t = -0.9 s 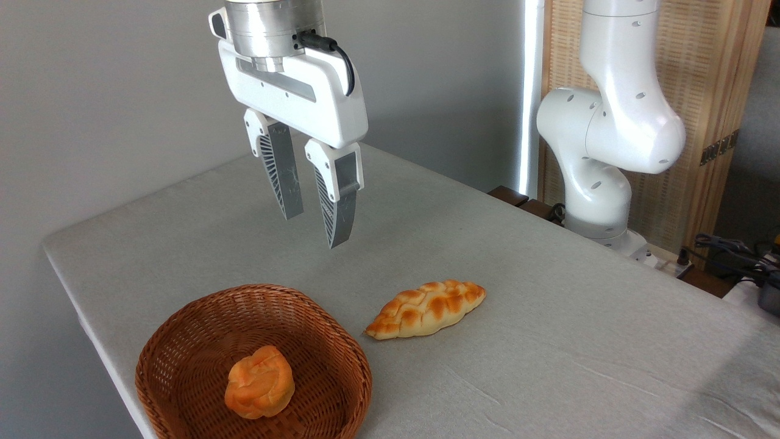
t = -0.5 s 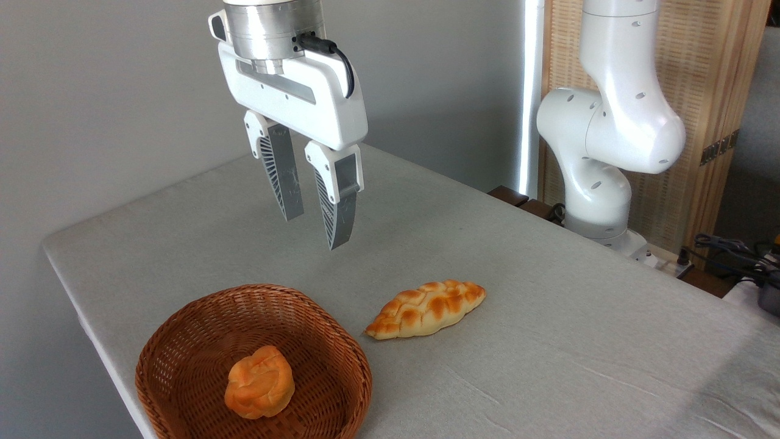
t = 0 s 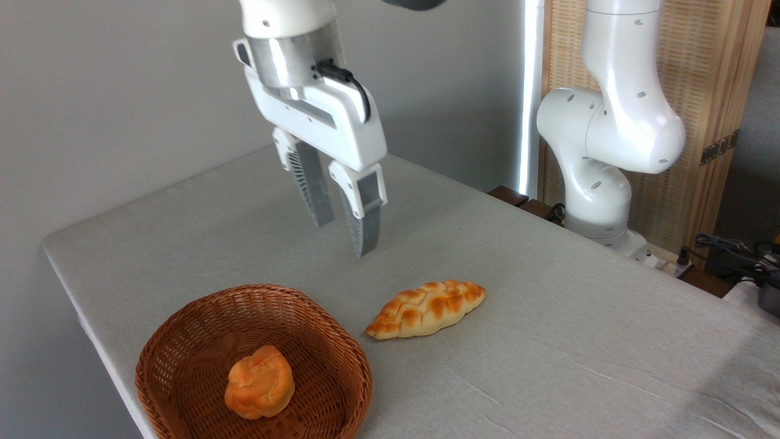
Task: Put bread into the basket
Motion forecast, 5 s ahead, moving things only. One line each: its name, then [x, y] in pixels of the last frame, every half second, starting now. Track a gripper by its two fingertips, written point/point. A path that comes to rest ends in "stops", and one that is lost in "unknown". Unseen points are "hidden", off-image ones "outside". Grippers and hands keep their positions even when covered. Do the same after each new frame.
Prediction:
long braided bread: [425, 309] [425, 309] [425, 309] [425, 310] [411, 301] [372, 277] [311, 260] [271, 286] [241, 313] [246, 324] [246, 324]
white gripper with gray fingers: [325, 224]/[367, 254] [399, 259]/[431, 291] [413, 282]/[441, 308] [423, 298]/[446, 318] [413, 288]/[428, 305] [377, 263]/[390, 277] [316, 241]/[333, 258] [274, 259]/[293, 280] [237, 269]/[260, 298] [252, 240]/[286, 273] [287, 196]/[330, 227]

